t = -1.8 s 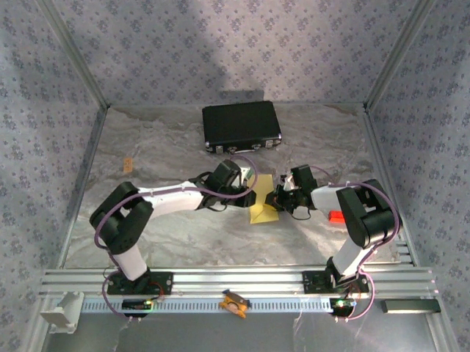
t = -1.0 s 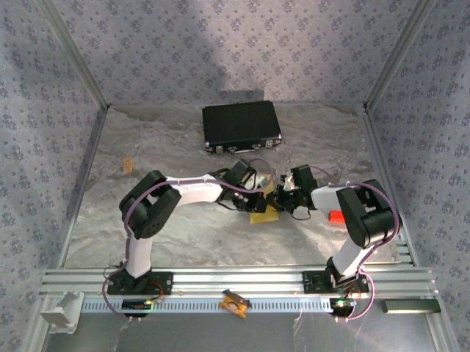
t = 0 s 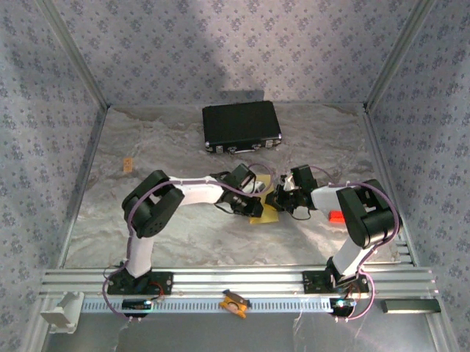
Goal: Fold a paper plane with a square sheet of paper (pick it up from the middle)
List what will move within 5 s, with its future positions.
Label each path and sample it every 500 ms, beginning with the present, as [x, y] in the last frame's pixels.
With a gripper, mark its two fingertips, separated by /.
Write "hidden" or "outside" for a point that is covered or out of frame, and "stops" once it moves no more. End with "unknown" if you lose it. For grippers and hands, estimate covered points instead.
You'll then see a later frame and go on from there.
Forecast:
robot's right gripper: [264, 203]/[265, 203] [264, 203]/[265, 203] [265, 203]/[265, 203] [265, 203]/[265, 203] [265, 203]/[265, 203] [265, 203]/[266, 203] [265, 203]/[266, 203] [261, 205]/[261, 205] [268, 201]/[268, 201] [275, 195]/[275, 196] [270, 196]/[270, 196]

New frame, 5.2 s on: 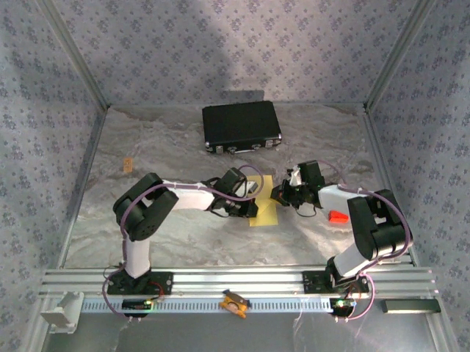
robot's right gripper: [270, 197]/[270, 197] [268, 201]/[268, 201] [268, 201]/[268, 201] [262, 202]/[262, 202] [270, 198]/[271, 198] [264, 198]/[264, 198] [266, 202]/[266, 202] stops

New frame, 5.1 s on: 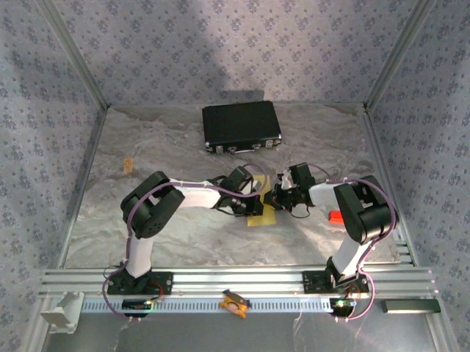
robot's left gripper: [262, 215]/[262, 214] [257, 219]/[258, 219] [252, 223]/[253, 223] [248, 228]/[248, 228] [252, 207]/[253, 207] stops
robot's right gripper: [262, 203]/[263, 203] [263, 203]/[263, 203] [263, 203]/[263, 203] [263, 203]/[263, 203] [262, 198]/[265, 201] [270, 209]/[275, 213] [269, 216]/[276, 221] [262, 207]/[270, 213] [263, 199]/[270, 205] [266, 196]/[271, 200] [267, 197]/[269, 199]

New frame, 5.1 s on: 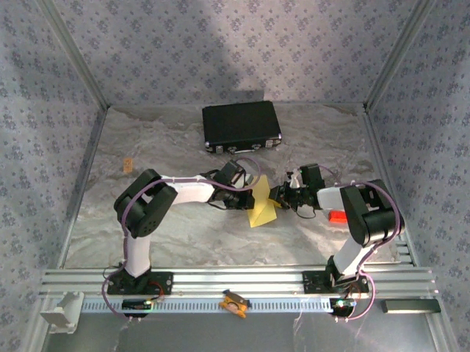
yellow folded paper: [259, 201] [259, 201] [268, 192] [277, 189] [284, 192] [263, 198] [251, 202] stops
robot's left gripper: [252, 207]/[253, 207] [251, 208]/[253, 208] [240, 192]/[244, 192] [218, 186]/[223, 186] [198, 186]/[202, 185] [180, 190]/[186, 188] [181, 193]/[187, 191] [205, 189]/[214, 187] [209, 193]/[218, 189] stops
robot's right gripper: [267, 197]/[269, 199] [268, 198]/[269, 199] [275, 189]/[276, 189] [280, 187]/[280, 187] [289, 189]/[289, 188] [254, 196]/[255, 196] [233, 203]/[242, 200] [257, 197]/[260, 198] [252, 205]/[254, 205] stops

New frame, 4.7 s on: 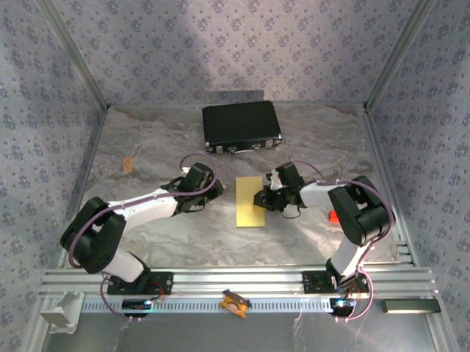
robot's left gripper: [210, 193]/[219, 188] [212, 193]/[221, 188] [219, 194]/[228, 190] [227, 198]/[235, 194] [235, 198]/[242, 194] [239, 201]/[246, 197] [238, 202]/[246, 199] [240, 203]/[246, 200] [241, 203]/[245, 201] [242, 203]/[243, 203] [240, 199]/[240, 199]
robot's right gripper: [254, 203]/[256, 204] [256, 203]/[258, 205] [261, 202]/[264, 204] [262, 202]/[264, 203] [261, 206]/[263, 207] [263, 207]/[264, 208] [263, 207]/[264, 208] [263, 207]/[264, 208] [263, 207]/[264, 208] [262, 206]/[264, 208] [259, 199]/[267, 201]

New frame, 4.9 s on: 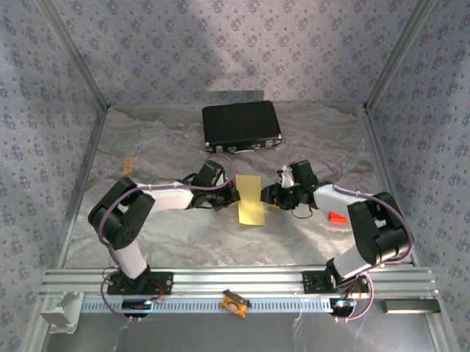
yellow folded paper: [250, 199] [247, 202] [245, 199] [245, 199] [245, 199] [244, 198] [243, 198] [241, 203] [241, 209] stops
robot's left gripper: [240, 200]/[240, 200] [236, 202]/[236, 202] [236, 199]/[236, 199] [235, 199]/[235, 199] [235, 199]/[235, 199] [235, 199]/[235, 199] [228, 203]/[236, 198] [219, 192]/[230, 187] [234, 188]/[237, 187] [237, 192]/[240, 191] [237, 192]/[240, 191]
robot's right gripper: [260, 199]/[268, 202] [252, 204]/[262, 201] [249, 220]/[257, 210] [240, 230]/[245, 217] [237, 222]/[242, 213] [241, 215]/[242, 213] [244, 215]/[244, 214] [238, 217]/[238, 217] [235, 221]/[235, 221] [237, 219]/[237, 219] [244, 212]/[245, 212]

